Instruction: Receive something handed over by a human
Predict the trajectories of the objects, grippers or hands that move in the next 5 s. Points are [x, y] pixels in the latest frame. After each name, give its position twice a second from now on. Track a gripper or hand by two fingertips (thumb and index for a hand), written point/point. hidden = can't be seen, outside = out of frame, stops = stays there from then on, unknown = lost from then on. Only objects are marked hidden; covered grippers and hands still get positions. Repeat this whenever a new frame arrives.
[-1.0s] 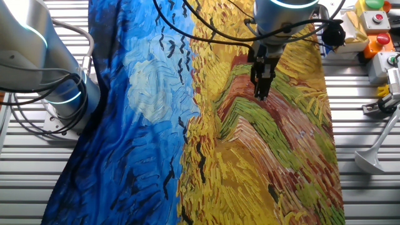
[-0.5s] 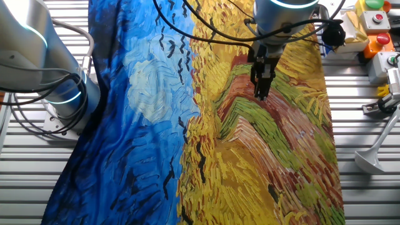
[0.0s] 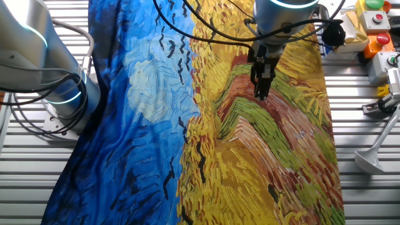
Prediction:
pink and brown plush toy: hidden hidden hidden hidden hidden hidden [299, 50] [274, 66] stops
human hand: outside outside outside outside outside outside [314, 49]/[300, 39] [289, 51]/[275, 45] [286, 52]/[274, 46] [288, 52]/[276, 45] [310, 50]/[302, 42]
gripper: [254, 62]/[257, 94] [253, 64]/[258, 93] [253, 74]/[256, 86] [254, 80]/[254, 80] [252, 78]/[257, 83] [246, 76]/[263, 86] [241, 75]/[268, 86] [240, 70]/[273, 86] [247, 67]/[270, 87] [253, 68]/[263, 84] [254, 68]/[263, 83]

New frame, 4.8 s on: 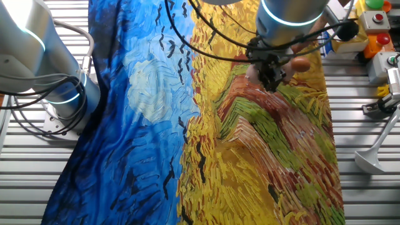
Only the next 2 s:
pink and brown plush toy: [273, 67] [273, 67] [279, 76] stops
human hand: [291, 51]/[280, 44] [338, 49]/[334, 39] outside outside outside
gripper: [253, 68]/[263, 83] [254, 68]/[263, 83] [259, 78]/[269, 92] stops

